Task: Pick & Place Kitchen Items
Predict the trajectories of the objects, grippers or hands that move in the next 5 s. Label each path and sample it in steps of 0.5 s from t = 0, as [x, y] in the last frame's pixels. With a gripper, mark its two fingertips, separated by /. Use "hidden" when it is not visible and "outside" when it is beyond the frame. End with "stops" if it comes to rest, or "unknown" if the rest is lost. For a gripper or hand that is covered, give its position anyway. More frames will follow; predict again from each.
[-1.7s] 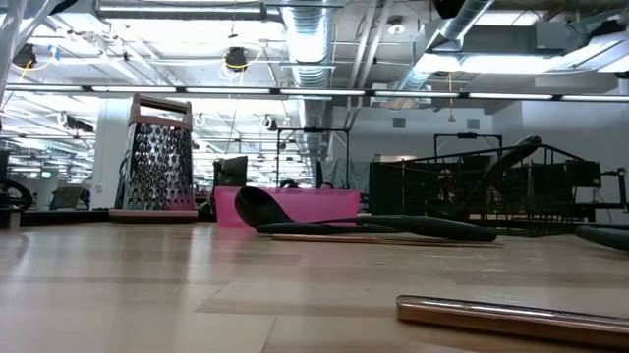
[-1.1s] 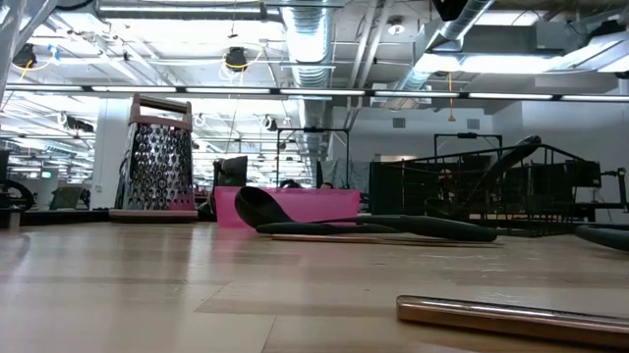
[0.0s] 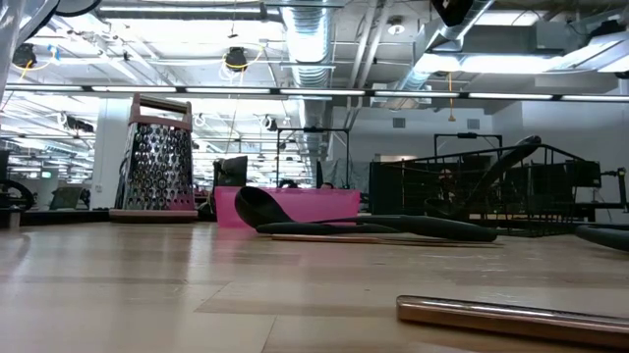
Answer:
black ladle with steel neck: [362, 217] [362, 217] [362, 217] [362, 217] [362, 217] [362, 217] [362, 217] [362, 217] [360, 216] [352, 214] [336, 207]
robot's left gripper: outside outside outside outside outside [336, 39]/[341, 2] [364, 115]/[371, 99] [363, 175]/[372, 170] [359, 215]/[369, 217] [354, 226]/[358, 226] [347, 224]/[347, 223]
robot's right gripper: outside outside outside outside [450, 8]/[444, 42] [459, 39]/[455, 67] [458, 37]/[456, 65] [464, 30]/[461, 61] [464, 30]/[461, 61] [463, 29]/[460, 60] [459, 24]/[456, 56]

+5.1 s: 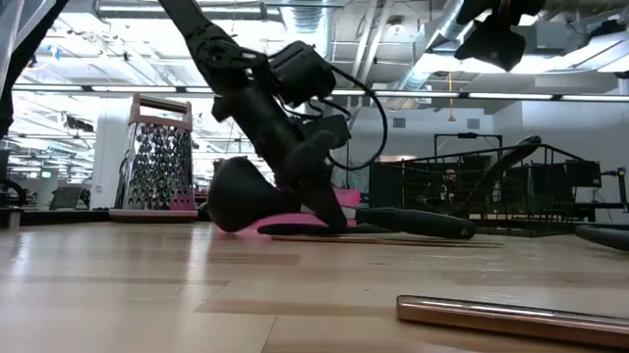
black ladle with steel neck: [334, 206] [322, 93] [285, 12] [273, 11] [261, 10] [250, 10] [276, 14] [301, 19] [362, 37] [433, 67] [451, 98]
robot's left gripper: [345, 217]/[345, 217] [349, 87]/[349, 87] outside outside outside outside outside outside outside outside outside
robot's right gripper: [458, 23]/[456, 56] outside outside outside outside outside outside outside outside outside [422, 42]/[423, 42]

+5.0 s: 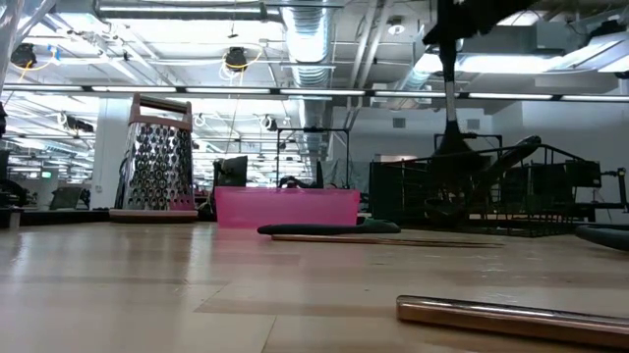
black ladle with steel neck: [451, 98] [443, 116] [440, 129] [450, 137] [472, 156] [483, 157] [491, 157] stops
robot's right gripper: [422, 42]/[423, 42] [419, 62]/[420, 63] [420, 75]/[420, 76] [419, 73]/[422, 77] [439, 54]/[444, 64] [483, 65]/[496, 83] [579, 44]/[596, 76] outside outside outside outside

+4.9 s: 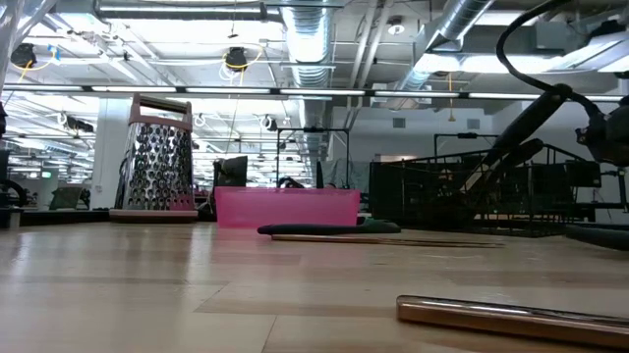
black-handled utensil with red accent: [610, 237] [604, 191] [583, 113] [545, 19] hidden hidden hidden hidden hidden hidden hidden
robot's right gripper: outside outside outside outside/[500, 17] outside outside outside outside outside outside outside

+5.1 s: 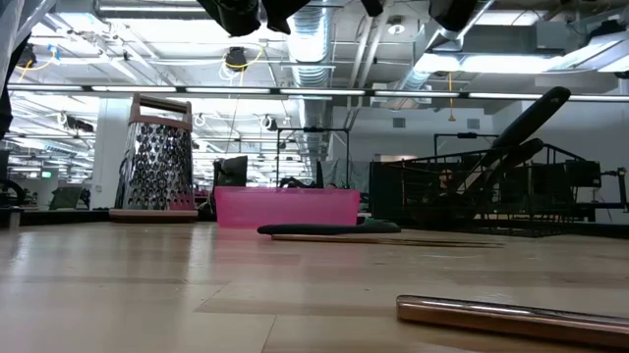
black-handled utensil with red accent: hidden hidden hidden hidden hidden hidden hidden [14, 10] [36, 25] [41, 30] [41, 31]
clear plastic container: [8, 59] [8, 59] [8, 59] [8, 59] [8, 59] [8, 59] [8, 59] [14, 99] [27, 121] [30, 123] [31, 124]
robot's right gripper: outside outside outside outside outside/[463, 9] outside/[454, 33] [451, 10]/[448, 57] [443, 18]/[443, 63] [442, 19]/[442, 63] [443, 18]/[443, 62] [451, 6]/[448, 54]

